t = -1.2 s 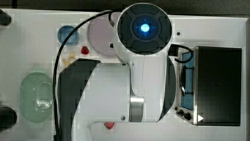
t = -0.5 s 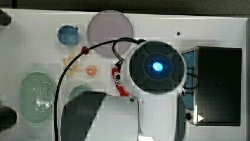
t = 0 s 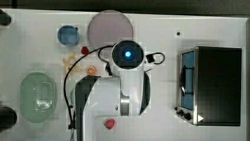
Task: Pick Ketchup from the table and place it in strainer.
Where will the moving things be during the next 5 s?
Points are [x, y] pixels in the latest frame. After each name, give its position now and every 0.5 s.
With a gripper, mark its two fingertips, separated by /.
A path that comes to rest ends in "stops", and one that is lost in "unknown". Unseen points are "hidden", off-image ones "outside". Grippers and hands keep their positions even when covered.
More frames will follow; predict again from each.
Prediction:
red ketchup bottle: hidden hidden hidden hidden hidden hidden [82, 67] [45, 90] [41, 97] hidden hidden
gripper: [133, 81]/[114, 73] [130, 83]/[113, 83] [129, 78]/[112, 80] [127, 84]/[113, 86] [127, 81]/[116, 82] [124, 75]/[111, 76] [92, 73]/[76, 73] [49, 93]/[34, 93] [44, 99]/[26, 97] [51, 97]/[33, 93] [70, 94]/[50, 84]

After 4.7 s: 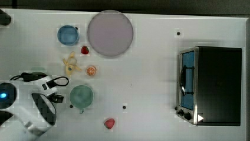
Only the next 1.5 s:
gripper: [59, 97]/[40, 92] [80, 85]/[57, 70] [152, 85]/[137, 59] [169, 91]/[158, 67]

